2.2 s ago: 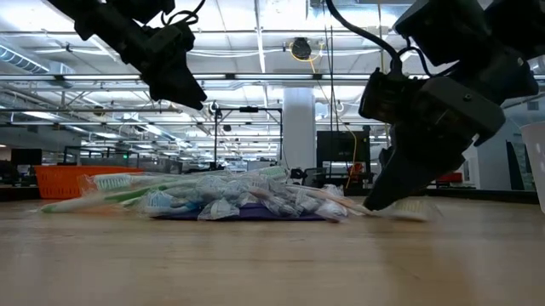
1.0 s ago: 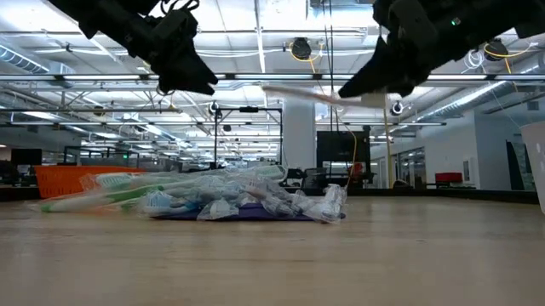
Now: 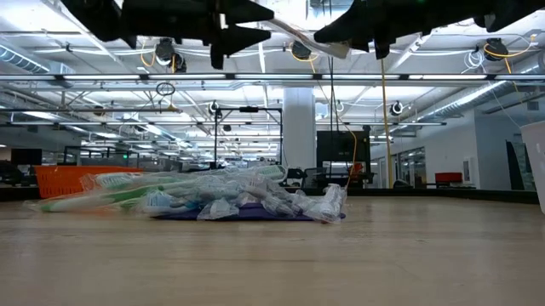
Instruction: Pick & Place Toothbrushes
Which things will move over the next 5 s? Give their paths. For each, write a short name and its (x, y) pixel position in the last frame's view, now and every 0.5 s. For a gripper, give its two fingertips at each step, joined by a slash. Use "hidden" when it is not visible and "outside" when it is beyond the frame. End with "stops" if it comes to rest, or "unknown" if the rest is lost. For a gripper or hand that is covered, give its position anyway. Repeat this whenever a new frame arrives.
wrapped orange toothbrush: (303, 36) (304, 35) (302, 29) (302, 39) (282, 60) (230, 94) (176, 114) (136, 127) (126, 140) (125, 146) hidden
robot's left gripper: (271, 33)/(274, 15) (279, 26)/(282, 6) (276, 28)/(281, 10) (278, 23)/(280, 13) (281, 22)/(281, 21) (245, 59)/(245, 59) (179, 85)/(180, 85) (157, 103)/(157, 104) (147, 129)/(147, 129) (142, 131)/(147, 135) (157, 122)/(165, 127)
robot's right gripper: (318, 38)/(318, 38) (318, 39)/(318, 39) (315, 29)/(315, 29) (310, 41)/(310, 41) (310, 45)/(311, 46) (311, 57)/(317, 61) (312, 58)/(317, 62) (313, 62)/(318, 65) stops

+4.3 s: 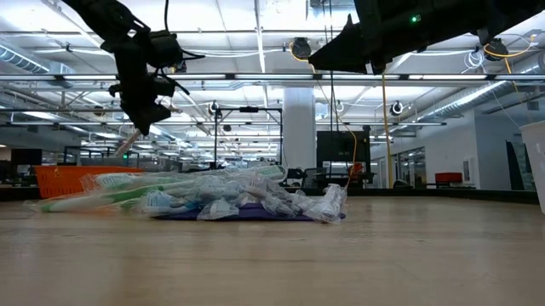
wrapped green toothbrush: (162, 179) (162, 179) (162, 179) (162, 179) (161, 182) (163, 183) (168, 179) (189, 122) (200, 155) (203, 178) (203, 180)
robot's left gripper: (144, 132)/(147, 134) (144, 127)/(153, 134) (174, 121)/(179, 117) (168, 146)/(171, 140) (172, 175)/(176, 168) (177, 190)/(181, 184) (190, 179)/(190, 179) (224, 112)/(224, 112) (218, 113)/(218, 113) (194, 154)/(194, 155) (184, 183)/(181, 189)
robot's right gripper: (313, 62)/(318, 65) (313, 64)/(318, 67) (313, 64)/(318, 67) (313, 64)/(318, 67) (313, 65)/(318, 68) (314, 66)/(318, 68) (314, 67)/(319, 70) (314, 71)/(319, 75) stops

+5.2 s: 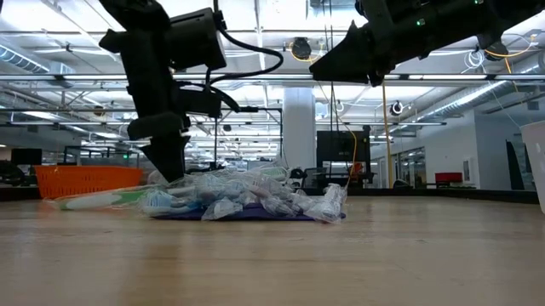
wrapped green toothbrush: (203, 181) (230, 142) (256, 97) (280, 50) (291, 32) (291, 32) (301, 38) (428, 21) hidden hidden hidden
robot's left gripper: (183, 187)/(181, 191) (187, 172)/(187, 172) (248, 61)/(248, 60) (272, 53)/(272, 53) (275, 55)/(275, 55) (276, 55)/(276, 55) (275, 62)/(276, 59) (257, 46)/(258, 41) stops
robot's right gripper: (314, 73)/(317, 77) (314, 73)/(318, 77) (313, 73)/(317, 78) (303, 39)/(305, 47) (301, 30)/(302, 41) (300, 15)/(301, 25) (304, 15)/(304, 17) outside outside outside outside

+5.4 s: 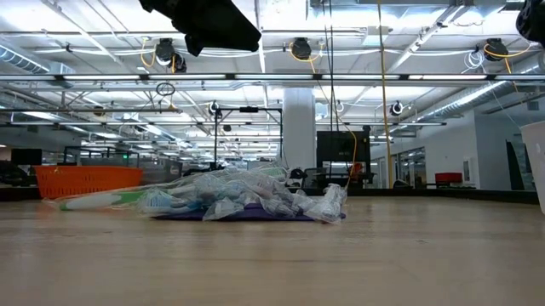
wrapped green toothbrush: (216, 179) (216, 179) (216, 179) (216, 179) (216, 179) (216, 179) (216, 179) (216, 179) (215, 178) (213, 177) (233, 139)
white plastic basket: (536, 166) (536, 166) (540, 154) (533, 160) (528, 167) stops
robot's left gripper: (258, 46)/(260, 37) (261, 40)/(263, 31) (261, 40)/(263, 31) (261, 40)/(263, 32) (261, 40)/(263, 32) (252, 55)/(254, 49) (209, 118)/(209, 116) (174, 166)/(172, 164) (171, 185)/(170, 184) (168, 209)/(166, 209) (207, 135)/(207, 135)
robot's right gripper: outside outside outside outside outside outside (355, 36)/(352, 46) (326, 63)/(326, 69) stops

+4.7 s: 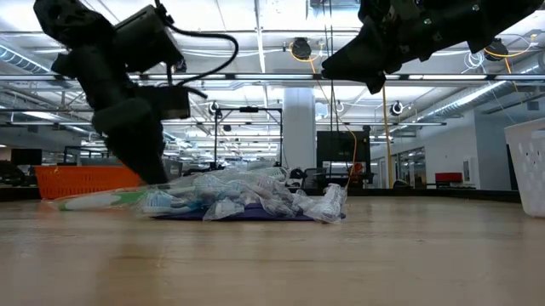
wrapped green toothbrush: (213, 176) (247, 114) (280, 53) (296, 52) (299, 54) (298, 52) (300, 51) (300, 51) (345, 47) hidden hidden
robot's left gripper: (171, 194)/(171, 194) (238, 90)/(238, 89) (268, 77)/(269, 76) (293, 85)/(293, 83) (291, 85)/(292, 84) (292, 80)/(293, 79) (292, 82)/(292, 81) (291, 83)/(292, 80) (283, 71)/(284, 68) (276, 78)/(277, 75) (276, 77)/(277, 74)
robot's right gripper: (325, 67)/(325, 73) (324, 53)/(323, 60) (310, 33)/(309, 41) (304, 32)/(303, 39) (308, 40)/(307, 45) (307, 49)/(305, 62) (302, 31)/(302, 45) (302, 36)/(302, 37) (334, 23)/(334, 24) outside outside

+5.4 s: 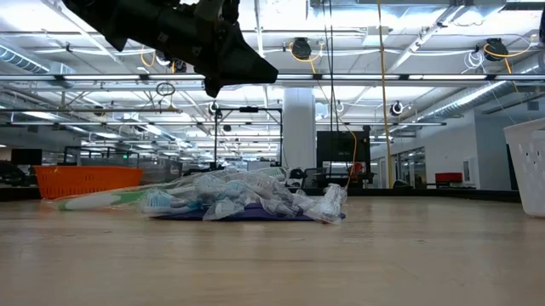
wrapped grey and white toothbrush: (230, 181) (230, 181) (230, 181) (230, 181) (230, 181) (230, 181) (230, 181) (230, 181) (230, 181) (231, 182) (229, 137)
robot's left gripper: (276, 78)/(277, 74) (276, 78)/(277, 74) (276, 77)/(277, 74) (276, 77)/(277, 74) (276, 78)/(277, 74) (268, 94)/(269, 91) (232, 139)/(232, 137) (224, 174)/(224, 171) (224, 179)/(224, 175) (228, 198)/(227, 196) (242, 142)/(242, 140)
robot's right gripper: outside outside outside outside outside outside/(473, 4) (382, 23)/(378, 34) (363, 41)/(362, 50) stops

